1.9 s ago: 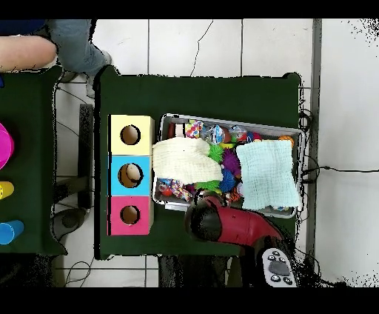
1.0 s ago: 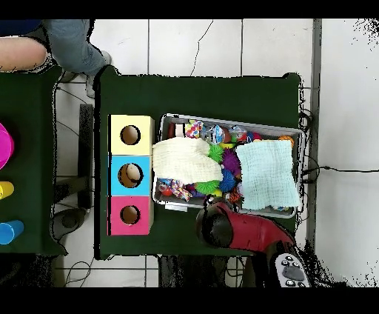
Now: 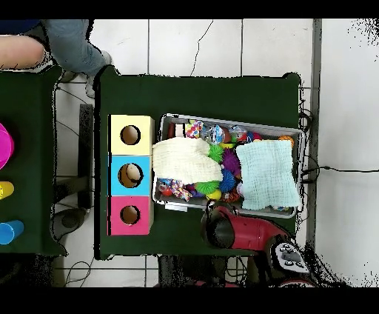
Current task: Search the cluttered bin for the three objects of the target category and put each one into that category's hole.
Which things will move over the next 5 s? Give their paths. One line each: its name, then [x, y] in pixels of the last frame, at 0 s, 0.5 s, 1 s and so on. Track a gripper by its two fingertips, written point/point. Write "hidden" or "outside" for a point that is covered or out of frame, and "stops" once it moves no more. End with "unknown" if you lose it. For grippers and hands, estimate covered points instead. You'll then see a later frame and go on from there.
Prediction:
gripper: [217, 200]/[228, 203] [218, 200]/[229, 203] [219, 200]/[229, 203] [220, 200]/[231, 203] [226, 200]/[236, 203] [226, 199]/[237, 203] [226, 200]/[236, 203] [228, 198]/[228, 198] [229, 194]/[229, 194] [236, 188]/[236, 188] [236, 182]/[236, 182]

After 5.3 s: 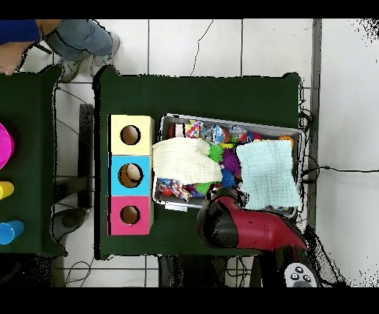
gripper: [227, 183]/[231, 184] [220, 185]/[231, 188] [218, 185]/[230, 188] [216, 187]/[227, 190] [221, 190]/[231, 194] [231, 192]/[242, 196] [228, 193]/[238, 196] [228, 191]/[238, 194] [236, 191]/[236, 191] [233, 193]/[233, 193] [232, 189]/[232, 189]

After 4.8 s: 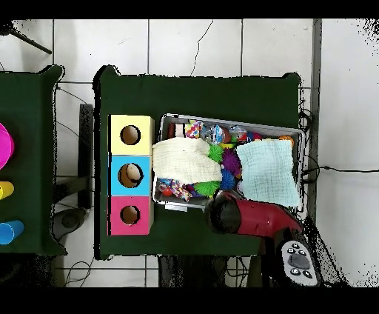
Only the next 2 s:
gripper: [232, 194]/[232, 194] [228, 179]/[228, 179] [205, 181]/[205, 181] [187, 188]/[187, 188] [170, 190]/[170, 190]

